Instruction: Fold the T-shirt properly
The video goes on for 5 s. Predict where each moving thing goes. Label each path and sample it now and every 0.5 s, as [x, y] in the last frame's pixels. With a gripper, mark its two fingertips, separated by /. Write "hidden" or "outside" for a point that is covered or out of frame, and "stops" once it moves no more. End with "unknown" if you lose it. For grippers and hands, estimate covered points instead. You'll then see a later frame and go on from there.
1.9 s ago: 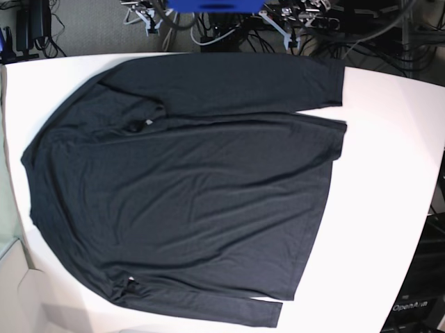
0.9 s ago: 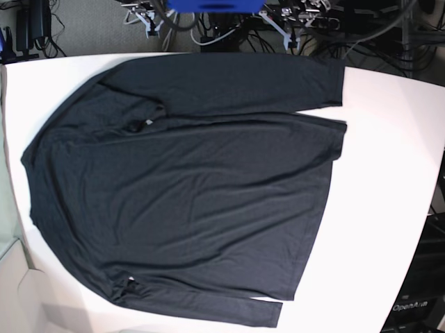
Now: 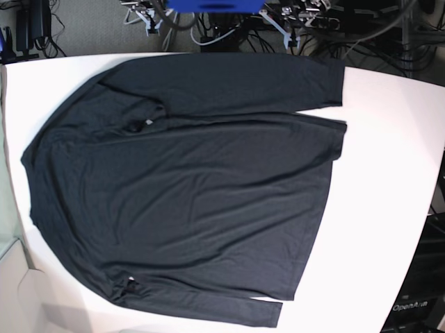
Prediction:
robot's left gripper: [280, 21]/[278, 21] [280, 21]/[278, 21] [280, 21]/[278, 21] [283, 23]/[281, 23] [293, 23]/[292, 23] [306, 18]/[304, 18] [329, 10]/[327, 10] outside [391, 6]/[390, 7] [389, 42]/[388, 43] [368, 84]/[366, 84]
robot's right gripper: [165, 4]/[164, 4] [165, 4]/[164, 4] [165, 4]/[164, 4] [164, 0]/[163, 0] outside outside outside outside [114, 8]/[113, 8] [113, 25]/[112, 25] [110, 39]/[109, 40]

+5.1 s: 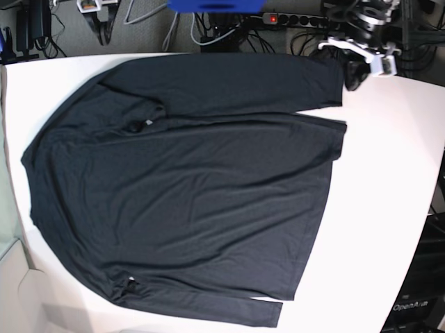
robot's left gripper: [348, 87]/[346, 87] [327, 79]/[324, 79] [353, 64]/[337, 64] [345, 59]/[330, 60] [347, 59]/[332, 59] [346, 56]/[332, 57] [346, 64]/[331, 65] [344, 67]/[330, 68] [345, 69]/[331, 71] [339, 70]/[338, 70] [339, 73]/[338, 73]
robot's right gripper: [109, 44]/[108, 44] [108, 70]/[106, 70] [120, 74]/[119, 75] [120, 74]/[118, 75] [116, 81]/[115, 81] stops

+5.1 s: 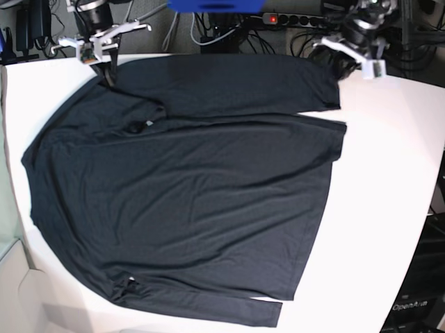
dark long-sleeved T-shirt: [184, 185] [184, 185] [184, 185] [183, 186] [183, 187] [183, 188] [182, 193] [181, 198] [179, 209] stops
robot's left gripper: [334, 79]/[333, 79] [337, 91]/[336, 91] [341, 95]/[341, 95] [341, 97]/[341, 97] [341, 98]/[341, 98] [346, 96]/[346, 96] [348, 111]/[348, 111] [343, 136]/[343, 136] [358, 164]/[358, 164] [357, 175]/[357, 175] [352, 186]/[351, 186]
robot's right gripper: [118, 83]/[116, 84] [118, 87]/[117, 88] [113, 100]/[111, 101] [101, 99]/[81, 96] [98, 92]/[76, 88] [93, 89]/[80, 86] [83, 101]/[81, 101] [84, 130]/[82, 130] [75, 160]/[73, 159] [86, 176]/[84, 176] [89, 180]/[87, 180]

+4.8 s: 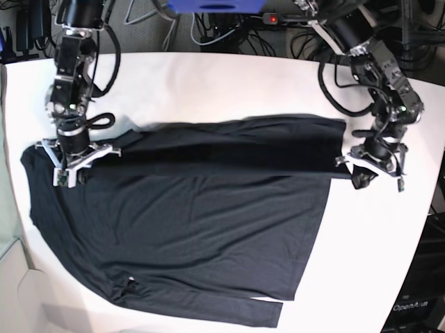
robot's left gripper: [355, 186]/[355, 186] [351, 182]/[344, 184] [358, 172]/[343, 175] [345, 130]/[331, 132] [343, 121]/[331, 125] [332, 134]/[330, 134] [333, 136]/[331, 136] [334, 136]/[332, 137] [337, 136]/[335, 136] stops
robot's right gripper: [88, 182]/[86, 182] [94, 181]/[92, 181] [109, 174]/[91, 174] [107, 170]/[89, 171] [107, 170]/[89, 171] [107, 165]/[88, 166] [88, 160]/[70, 159] [82, 159]/[62, 156] [77, 140]/[58, 134] [82, 152]/[63, 146] [74, 161]/[73, 161]

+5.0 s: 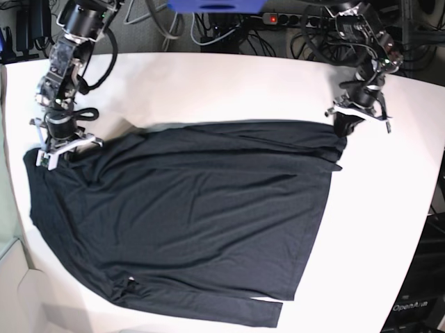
robot's left gripper: [339, 134]/[337, 135] [345, 157]/[343, 158] [345, 160]/[343, 160] [346, 158]/[344, 158] [350, 155]/[348, 156] [350, 155]/[348, 156] [351, 167]/[349, 167] [347, 176]/[345, 176] [358, 121]/[344, 125] [344, 122]/[332, 128] [322, 126]/[310, 130]
robot's right gripper: [74, 161]/[73, 161] [63, 170]/[62, 170] [53, 166]/[50, 165] [64, 151]/[53, 143] [66, 155]/[57, 146] [70, 161]/[62, 153] [57, 164]/[57, 163] [54, 169]/[53, 168] [60, 169]/[59, 168] [68, 171]/[67, 170] [68, 171]/[67, 170]

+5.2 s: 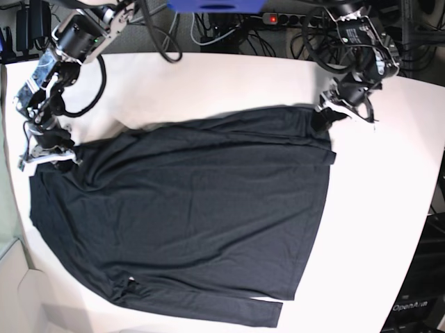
dark long-sleeved T-shirt: [181, 209] [180, 210] [177, 214] [177, 223] [181, 240] stops
robot's left gripper: [316, 125]/[315, 125] [316, 149]/[315, 149] [318, 179]/[318, 180] [331, 204]/[331, 205] [338, 204]/[337, 205] [345, 220]/[344, 221] [338, 228]/[337, 228] [326, 237]/[325, 237] [328, 238]/[327, 239] [328, 234]/[327, 234] [328, 234]/[327, 234]
robot's right gripper: [68, 171]/[67, 170] [68, 172]/[67, 171] [67, 173]/[66, 173] [63, 195]/[62, 194] [53, 205]/[52, 205] [46, 209]/[45, 209] [61, 225]/[60, 224] [56, 215]/[55, 214] [75, 212]/[63, 209] [70, 202]/[56, 199] [74, 194]/[61, 191]

